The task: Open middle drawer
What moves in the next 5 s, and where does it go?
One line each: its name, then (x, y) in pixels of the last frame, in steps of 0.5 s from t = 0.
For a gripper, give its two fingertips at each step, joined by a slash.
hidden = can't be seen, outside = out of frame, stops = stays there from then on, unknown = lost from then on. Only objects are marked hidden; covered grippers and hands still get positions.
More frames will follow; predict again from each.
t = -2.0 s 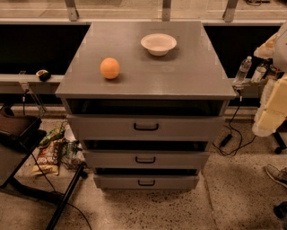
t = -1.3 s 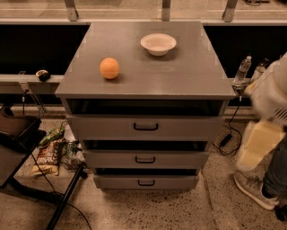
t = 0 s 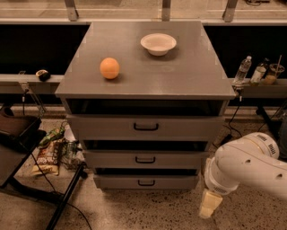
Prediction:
gray drawer with black handle: (146, 157) (146, 157) (146, 157) (146, 157) (146, 157) (146, 157) (146, 157) (146, 158) (146, 162) (145, 166) (145, 165)
robot gripper: (205, 216)/(203, 211) (198, 210)/(196, 205) (190, 204)/(189, 200) (185, 199)/(184, 194) (184, 194)/(183, 189) (184, 189)/(183, 184) (184, 184)/(184, 177) (180, 181)/(183, 167) (181, 178)/(183, 167) (182, 180)/(184, 173) (181, 189)/(183, 181)

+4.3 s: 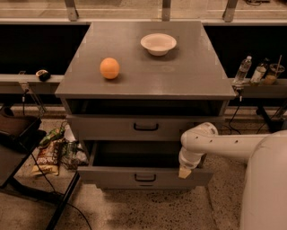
gray drawer with black handle: (145, 166) (145, 165) (145, 164) (145, 168) (146, 172) (146, 175) (146, 173) (146, 174) (146, 176) (146, 178) (146, 181)
robot gripper: (182, 177)/(184, 170) (181, 186)/(183, 178) (181, 195)/(182, 186) (182, 196)/(183, 187) (183, 197)/(184, 189) (183, 197)/(184, 189) (183, 194)/(184, 186) (183, 196)/(184, 188) (184, 199)/(184, 191) (185, 203)/(186, 195) (186, 208)/(187, 199)

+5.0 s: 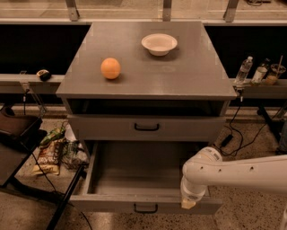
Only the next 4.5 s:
gray drawer with black handle: (146, 181) (145, 183) (145, 186) (145, 189) (145, 192) (145, 195) (145, 198) stops
robot gripper: (186, 208)/(187, 199) (188, 213)/(188, 205) (189, 219)/(189, 211) (191, 223)/(191, 215) (192, 228)/(192, 221) (192, 228)/(192, 224) outside outside outside outside

